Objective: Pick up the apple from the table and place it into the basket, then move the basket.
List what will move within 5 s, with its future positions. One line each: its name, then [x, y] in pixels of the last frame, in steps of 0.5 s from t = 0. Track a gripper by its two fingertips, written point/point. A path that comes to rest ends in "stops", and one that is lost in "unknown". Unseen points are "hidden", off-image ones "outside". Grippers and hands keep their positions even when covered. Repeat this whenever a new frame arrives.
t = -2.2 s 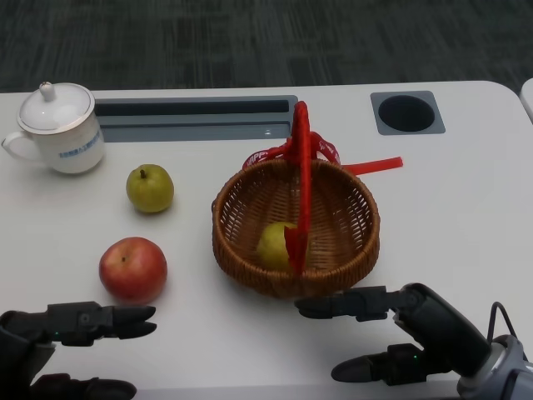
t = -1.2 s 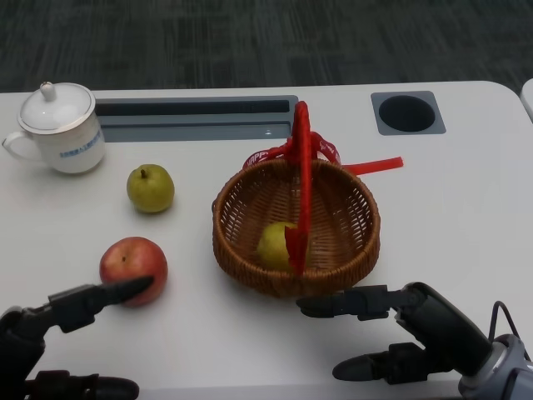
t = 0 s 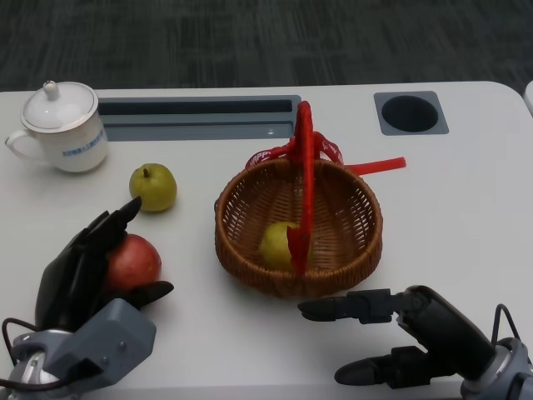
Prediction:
red apple: [128, 266] [129, 270] [130, 284] [129, 290] [131, 292] [137, 293] [139, 290] [151, 276] [152, 265] [169, 262] [185, 216]
left gripper: [173, 287]/[141, 198] [173, 292]/[158, 217] [166, 270]/[161, 216] [165, 251]/[162, 198] [165, 312]/[163, 218] [148, 359]/[143, 227] [158, 338]/[145, 221] [184, 311]/[152, 214] [182, 294]/[152, 214] [198, 296]/[171, 207] [215, 259]/[190, 154]
right gripper: [335, 377]/[298, 306] [336, 377]/[300, 307] [334, 376]/[297, 307] [333, 377]/[297, 311] [334, 380]/[298, 314] [334, 380]/[298, 314] [334, 381]/[298, 318] [332, 384]/[297, 322] stops

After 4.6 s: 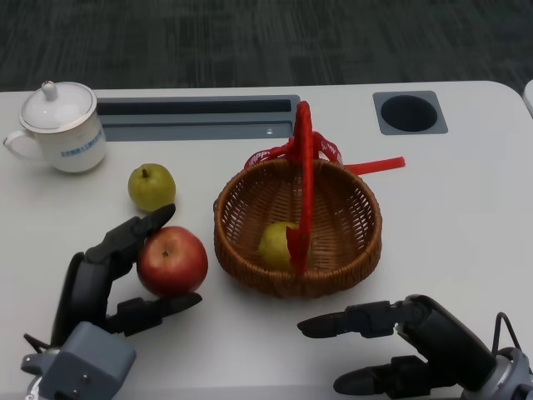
red apple: [172, 262] [188, 205] [221, 189] [248, 201] [260, 212] [267, 201] [271, 201] [272, 201] [270, 201] [269, 198] [284, 179]
wicker basket with red handle: [297, 222] [297, 222] [297, 222] [297, 222] [297, 222] [297, 222] [297, 222] [297, 222] [295, 222] [293, 219] [303, 201]
green pear: [282, 247] [282, 247] [282, 247] [284, 249] [283, 253] [279, 255] [281, 254] [281, 254] [280, 255] [278, 252] [285, 230]
left gripper: [202, 297]/[175, 206] [218, 250]/[193, 141] [248, 235]/[229, 128] [269, 244]/[259, 141] [270, 250]/[263, 139] [250, 235]/[235, 119] [186, 266]/[169, 166] [133, 308]/[127, 200] [133, 320]/[128, 210] [140, 322]/[134, 214] [131, 324]/[123, 224]
right gripper: [334, 386]/[298, 325] [332, 384]/[297, 323] [333, 384]/[298, 325] [336, 381]/[303, 323] [361, 344]/[330, 286] [393, 294]/[361, 238] [387, 268]/[341, 228] [381, 276]/[326, 244] [372, 288]/[316, 260] [361, 295]/[308, 267] [353, 281]/[312, 245]

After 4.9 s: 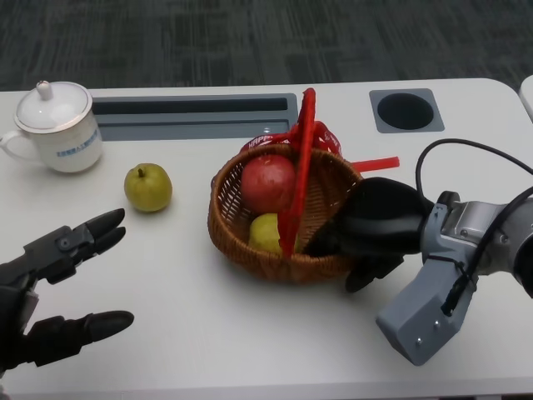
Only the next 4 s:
red apple: [270, 184] [343, 160] [417, 136] [460, 122] stops
wicker basket with red handle: [291, 207] [354, 179] [417, 152] [454, 135] [451, 136] stops
green pear: [274, 238] [329, 201] [384, 165] [415, 144] [412, 144] stops
left gripper: [133, 317]/[124, 212] [124, 349]/[120, 272] [114, 381]/[116, 332] [118, 398]/[122, 352] [143, 392]/[145, 313] [156, 374]/[156, 275] [150, 334]/[151, 240] [146, 325]/[146, 231] [140, 330]/[140, 234]
right gripper: [348, 289]/[302, 252] [373, 249]/[350, 214] [399, 208]/[398, 175] [415, 178]/[426, 137] [419, 164]/[424, 102] [419, 177]/[416, 99] [413, 232]/[400, 146] [368, 287]/[338, 199] [339, 312]/[300, 224]

